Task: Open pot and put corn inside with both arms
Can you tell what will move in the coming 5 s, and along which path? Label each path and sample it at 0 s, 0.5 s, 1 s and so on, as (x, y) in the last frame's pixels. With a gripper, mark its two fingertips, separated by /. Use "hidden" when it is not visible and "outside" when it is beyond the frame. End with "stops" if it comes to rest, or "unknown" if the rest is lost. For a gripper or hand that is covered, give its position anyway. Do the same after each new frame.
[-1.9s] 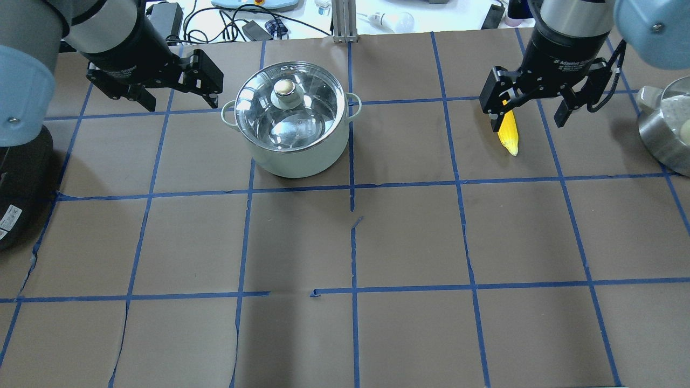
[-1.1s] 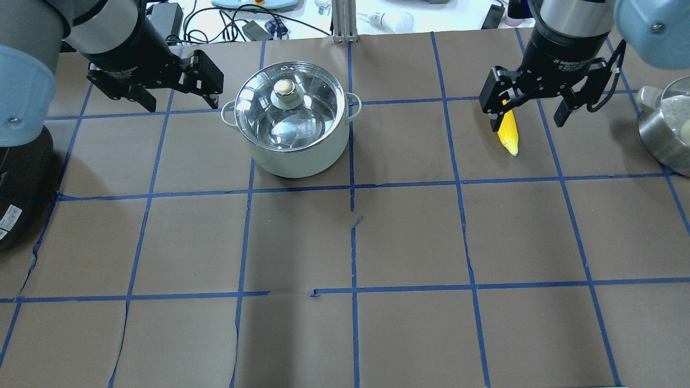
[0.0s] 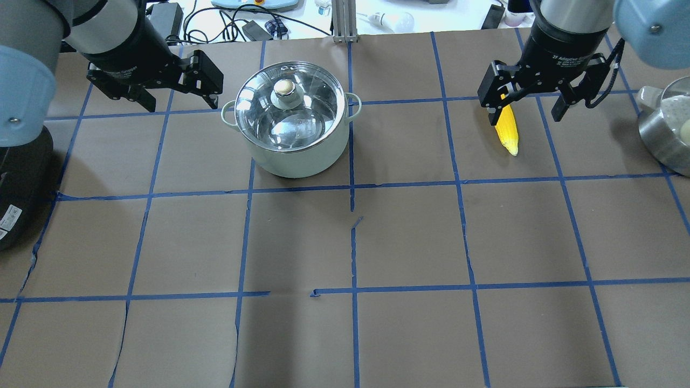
glass pot lid: (290, 105) (290, 105) (290, 105) (290, 105) (290, 105) (290, 105) (290, 105) (290, 105) (289, 104) (262, 108) (202, 126)
robot's left gripper: (157, 107)/(214, 104) (157, 107)/(214, 104) (159, 97)/(215, 91) (200, 65)/(251, 57) (233, 72)/(279, 65) (251, 76)/(294, 69) (266, 86)/(308, 80) (271, 92)/(308, 87) (278, 93)/(300, 90) (252, 83)/(274, 79) (173, 84)/(197, 83)
robot's right gripper: (494, 121)/(552, 118) (494, 111)/(551, 109) (497, 94)/(554, 92) (521, 83)/(577, 84) (521, 80)/(576, 82) (519, 83)/(572, 84) (514, 76)/(565, 77) (503, 88)/(549, 88) (511, 114)/(550, 109) (497, 116)/(532, 112) (493, 121)/(526, 116)

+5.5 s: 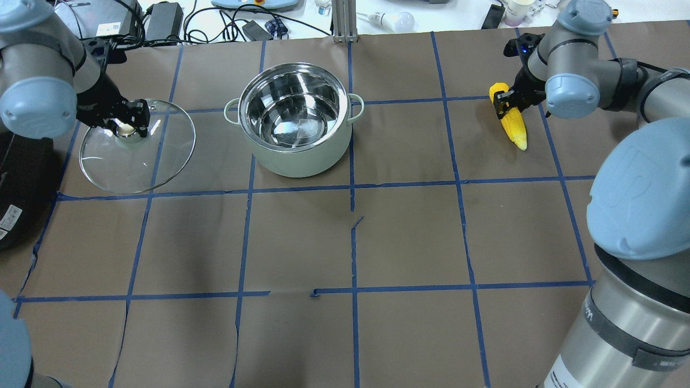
glass pot lid: (137, 147) (138, 171) (139, 189) (141, 194) (141, 196) stops
yellow corn cob: (509, 115) (498, 79) (449, 45) (375, 45) (317, 67) (299, 85) (299, 114) (294, 116) stops
robot's left gripper: (121, 134)/(144, 134) (117, 169)/(138, 168) (124, 181)/(144, 179) (125, 184)/(145, 182) (125, 186)/(145, 184) (123, 189)/(145, 186) (116, 188)/(149, 184) (107, 181)/(145, 177) (98, 155)/(141, 151) (107, 118)/(159, 113) (133, 106)/(192, 101)
robot's right gripper: (500, 115)/(516, 112) (503, 75)/(521, 72) (437, 30)/(455, 29) (358, 35)/(374, 35) (303, 59)/(319, 59) (288, 79)/(303, 79) (277, 86)/(311, 87) (275, 72)/(318, 73) (317, 39)/(362, 43) (397, 30)/(446, 36) (474, 43)/(528, 45)

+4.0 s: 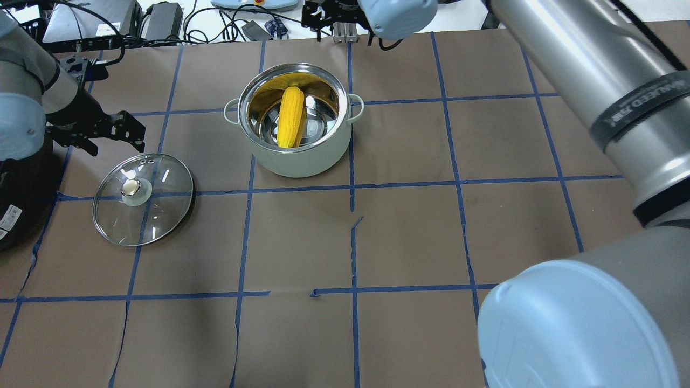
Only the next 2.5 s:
robot's left gripper: (98, 153)/(141, 150) (107, 117)/(160, 112) (133, 107)/(193, 102) (146, 111)/(205, 106) (152, 111)/(212, 107) (155, 110)/(214, 106)
robot's right gripper: (320, 38)/(365, 42) (400, 31)/(450, 36) (476, 44)/(530, 46) (495, 57)/(551, 59) (486, 92)/(541, 93) (483, 104)/(540, 104)

